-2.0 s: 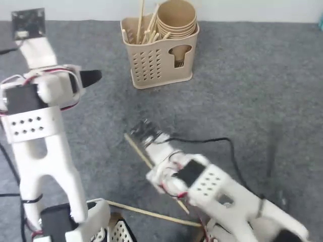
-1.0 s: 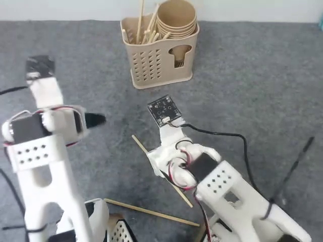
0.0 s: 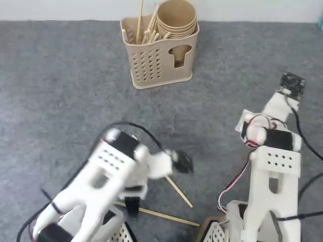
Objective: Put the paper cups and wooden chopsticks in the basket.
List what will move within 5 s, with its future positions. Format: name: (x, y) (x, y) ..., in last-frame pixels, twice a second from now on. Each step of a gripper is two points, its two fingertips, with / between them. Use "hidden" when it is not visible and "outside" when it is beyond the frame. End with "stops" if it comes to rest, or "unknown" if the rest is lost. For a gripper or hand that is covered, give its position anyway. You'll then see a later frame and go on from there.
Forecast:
wooden chopstick: (152, 213) (152, 213) hidden hidden (137, 120) (130, 113) (126, 105) (150, 118) (148, 120) stops
left gripper: (134, 217)/(136, 188) (153, 224)/(155, 203) (152, 216)/(152, 208) (148, 177)/(147, 173) (144, 130)/(141, 128) (136, 102)/(132, 101) (123, 84)/(119, 84) (102, 51)/(99, 51) (126, 78)/(122, 77) (157, 118)/(142, 105) (159, 122)/(147, 111)
right gripper: (251, 137)/(254, 139) (252, 136)/(256, 138) (253, 136)/(256, 138) (250, 136)/(254, 137) (246, 135)/(250, 136) (244, 134)/(248, 136) (244, 134)/(248, 136) (244, 134)/(248, 136) (241, 136)/(245, 137) stops

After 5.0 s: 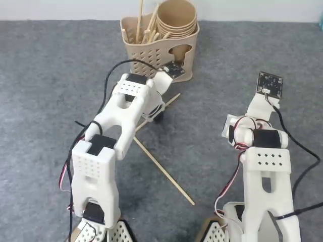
wooden chopstick: (148, 120) (145, 121) (143, 83) (143, 36) hidden hidden hidden hidden (136, 34) stops
left gripper: (159, 122)/(147, 111) (155, 120)/(150, 114) (148, 85)/(144, 82) (139, 25)/(134, 23) (134, 0)/(128, 0) (131, 0)/(125, 0) (120, 32)/(103, 34) (110, 63)/(80, 68) (105, 88)/(68, 93) (108, 102)/(73, 105) (111, 117)/(77, 118)
right gripper: (240, 137)/(244, 138) (240, 137)/(244, 138) (240, 137)/(244, 138) (240, 137)/(244, 138) (240, 137)/(244, 138) (239, 137)/(244, 138) (211, 155)/(222, 150) (183, 173)/(199, 163) (165, 183)/(183, 171) (164, 181)/(175, 173) (163, 178)/(168, 174)

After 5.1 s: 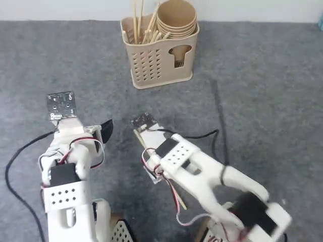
wooden chopstick: (160, 169) (166, 99) (168, 41) (160, 34) (152, 29) (142, 32) (133, 35) stops
left gripper: (112, 119)/(78, 120) (112, 119)/(78, 120) (112, 119)/(79, 121) (112, 120)/(79, 121) (111, 120)/(79, 122) (104, 119)/(80, 122) (99, 118)/(82, 122) (107, 124)/(89, 128) (120, 138)/(106, 138) (117, 145)/(106, 144) (113, 151)/(106, 151)
right gripper: (163, 177)/(167, 174) (164, 103)/(168, 101) (163, 39)/(168, 38) (152, 18)/(158, 17) (152, 6)/(159, 5) (191, 35)/(202, 32) (223, 71)/(235, 67) (225, 129)/(229, 126) (225, 156)/(229, 154) (227, 159)/(231, 157) (229, 161)/(233, 160)

